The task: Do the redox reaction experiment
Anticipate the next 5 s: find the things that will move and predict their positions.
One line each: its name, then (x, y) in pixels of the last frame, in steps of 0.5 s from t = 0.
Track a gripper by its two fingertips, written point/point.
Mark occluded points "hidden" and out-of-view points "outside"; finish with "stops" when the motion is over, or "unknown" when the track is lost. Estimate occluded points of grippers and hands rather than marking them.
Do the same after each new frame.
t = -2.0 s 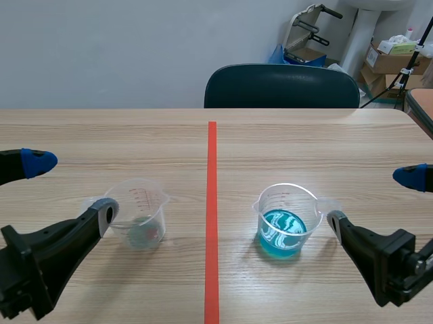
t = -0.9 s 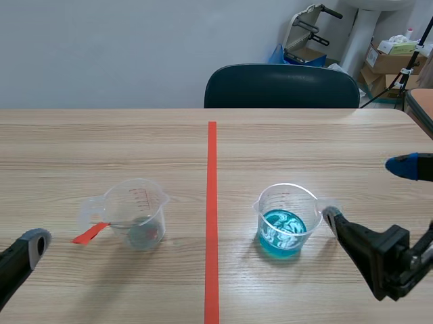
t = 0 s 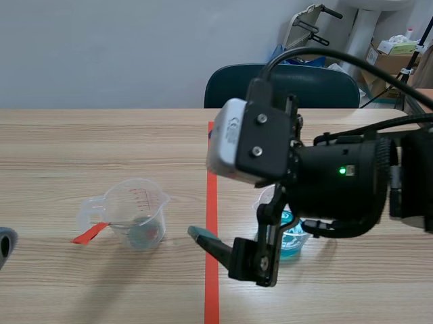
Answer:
metal strip with red tab: (123, 228) (123, 228) (123, 228) (123, 225) (123, 215) (122, 194) (114, 164) (93, 129) (84, 106) stops
robot's right gripper: (198, 222)/(218, 137) (142, 245)/(154, 163) (92, 245)/(108, 163) (85, 223)/(93, 175) (86, 198)/(86, 196) (102, 161)/(102, 159) (87, 114)/(87, 112) (52, 66)/(53, 64) (36, 26)/(37, 24) stops

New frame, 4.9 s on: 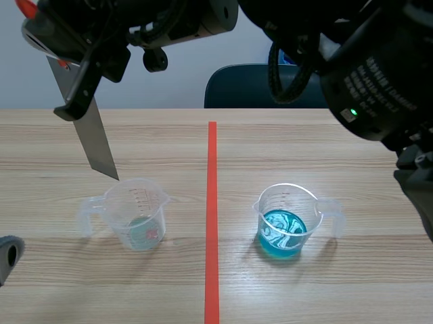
metal strip with red tab: (83, 109) (83, 109) (83, 109) (83, 109) (83, 109) (95, 118) (147, 121) (239, 114) (299, 119) (307, 134) (305, 148)
robot's right gripper: (38, 28)/(39, 26) (38, 28)/(39, 26) (38, 28)/(39, 26) (38, 28)/(39, 26) (38, 28)/(39, 26) (38, 28)/(39, 26) (110, 53)/(111, 51) (233, 50)/(234, 48) (290, 57)/(290, 54) (300, 79)/(301, 78) (300, 90)/(300, 89)

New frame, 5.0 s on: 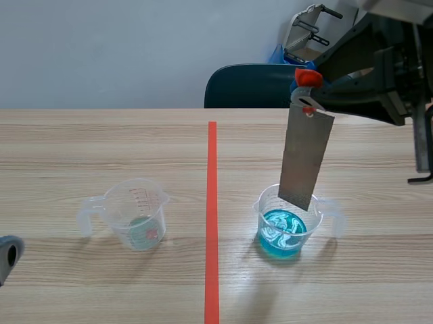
robot's left gripper: outside outside outside outside outside outside outside outside outside/(15, 190) (96, 179)/(96, 179) (198, 188)/(198, 188)

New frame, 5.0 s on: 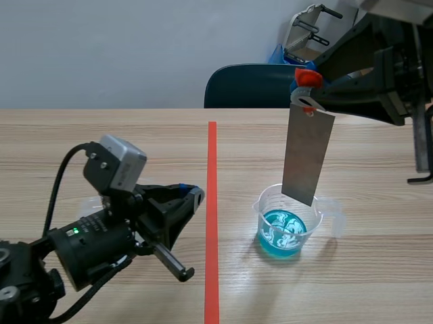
robot's left gripper: (193, 188)/(193, 188) (233, 184)/(233, 184) (259, 199)/(259, 199) (261, 196)/(261, 196) (227, 222)/(227, 222) (200, 249)/(200, 249) (175, 224)/(228, 278) (175, 224)/(228, 278) (175, 221)/(228, 275) (176, 218)/(230, 272) (176, 218)/(230, 272)

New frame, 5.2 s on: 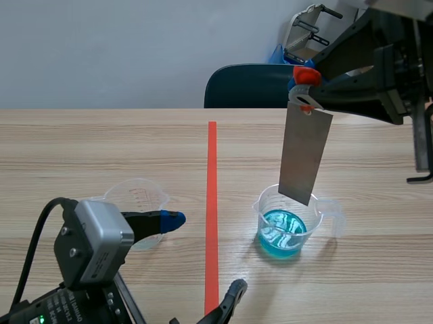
metal strip with red tab: (304, 146) (304, 146) (304, 146) (304, 146) (303, 143) (301, 160) (292, 182) (292, 192) stops
robot's right gripper: (298, 88)/(298, 87) (298, 88)/(298, 87) (298, 88)/(298, 87) (298, 88)/(298, 87) (298, 89)/(298, 87) (294, 116)/(294, 114) (290, 140)/(290, 138) (292, 156)/(292, 154) stops

